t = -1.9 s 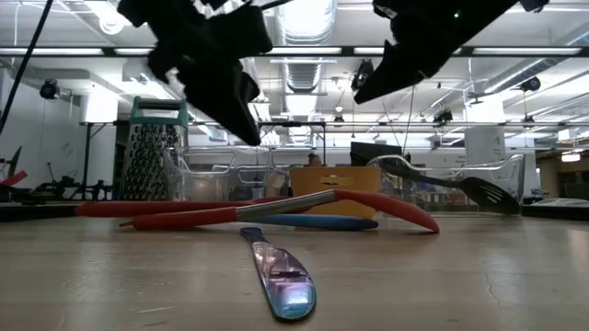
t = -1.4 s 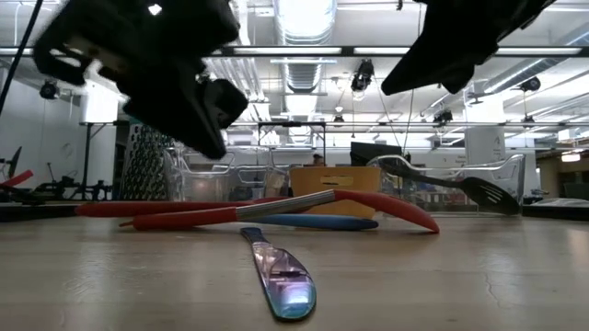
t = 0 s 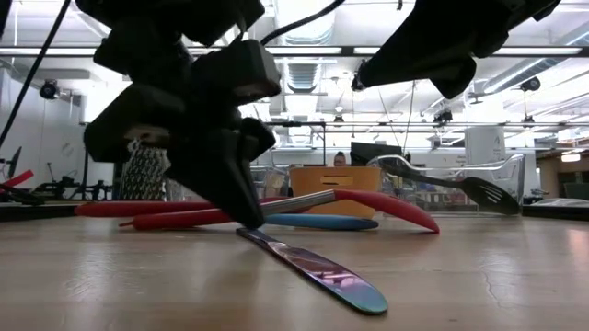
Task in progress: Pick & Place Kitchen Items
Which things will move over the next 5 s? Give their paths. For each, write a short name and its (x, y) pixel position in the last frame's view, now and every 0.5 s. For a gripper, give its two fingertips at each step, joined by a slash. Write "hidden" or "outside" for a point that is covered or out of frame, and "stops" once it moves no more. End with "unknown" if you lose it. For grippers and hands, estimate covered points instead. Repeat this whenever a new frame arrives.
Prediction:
iridescent table knife: (315, 269) (390, 274) (405, 272) (427, 273) (440, 273) (442, 273) (452, 273) (465, 274) (515, 282) (538, 286) (552, 290)
robot's left gripper: (260, 218)/(260, 218) (276, 253)/(276, 253) (305, 201)/(304, 201) (306, 239)/(306, 239) (312, 200)/(311, 200) (322, 209)/(322, 209) (331, 224)/(331, 224) (340, 211)/(339, 210) (350, 87)/(348, 80) outside (273, 2)/outside
robot's right gripper: (362, 81)/(362, 81) (363, 80)/(363, 81) (365, 78)/(365, 79) (367, 81)/(368, 82) (386, 87)/(386, 88) (374, 217)/(374, 217) (396, 246)/(396, 246) (469, 272)/(469, 272) outside outside outside

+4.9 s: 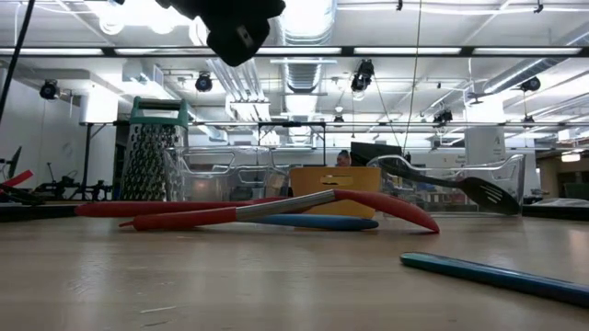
robot's left gripper: (277, 7)/outside outside outside outside outside outside outside outside (96, 4)/outside (93, 51)/(82, 44) (93, 56)/(82, 50)

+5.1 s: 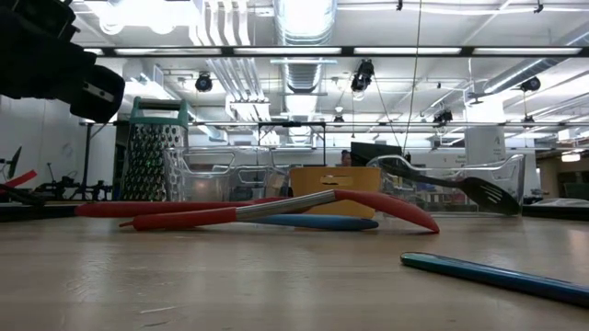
iridescent table knife: (552, 290) (552, 290) (552, 290) (552, 290) (552, 290) (552, 290) (552, 286) (552, 270) (550, 226) (548, 182) (443, 103)

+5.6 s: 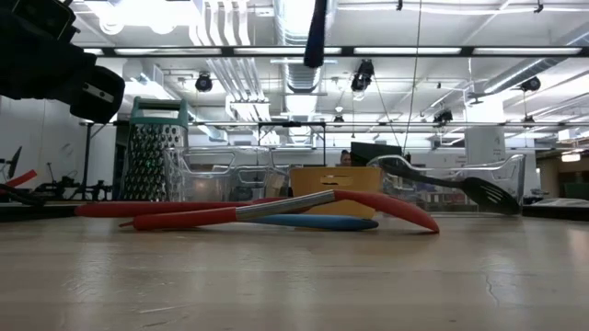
iridescent table knife: (318, 9) (272, 41) (232, 79) (230, 119) (238, 151) (235, 162) hidden hidden hidden hidden hidden
robot's right gripper: outside outside (196, 40)/(196, 40) (208, 87)/(208, 87) (223, 131)/(223, 130) (217, 139)/(217, 137) (208, 124)/(211, 116) (193, 83)/(195, 81) (205, 117)/(204, 117) (254, 180)/(249, 175) (275, 149)/(272, 147)

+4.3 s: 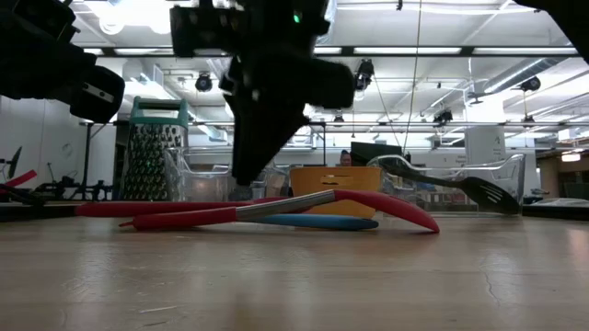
robot's right gripper: (245, 175)/(240, 170) (248, 156)/(245, 153) (297, 98)/(295, 100) (325, 94)/(321, 96) (315, 117)/(315, 118) (311, 117)/(312, 118) (323, 141)/(321, 138) (328, 149)/(326, 146) (310, 122)/(311, 125) (274, 122)/(277, 129) (290, 211)/(292, 207)

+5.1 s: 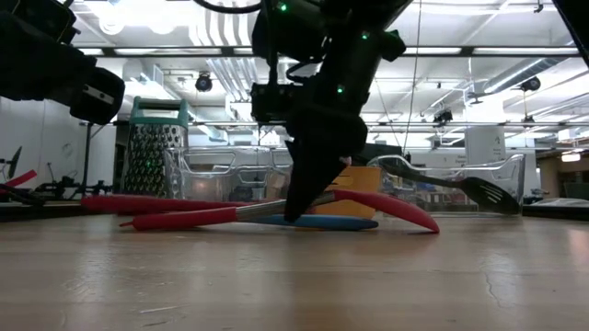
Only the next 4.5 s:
red spoon with steel neck: (282, 208) (282, 208) (289, 125) (332, 118) (375, 110) (401, 127) (425, 154) (432, 174) stops
robot's right gripper: (292, 220)/(293, 215) (312, 221)/(311, 219) (309, 144)/(309, 146) (333, 49)/(333, 53) (377, 86)/(378, 85) (405, 132)/(406, 129) (424, 155)/(427, 151) (417, 155)/(423, 149) (410, 156)/(418, 148) (365, 126)/(370, 123)

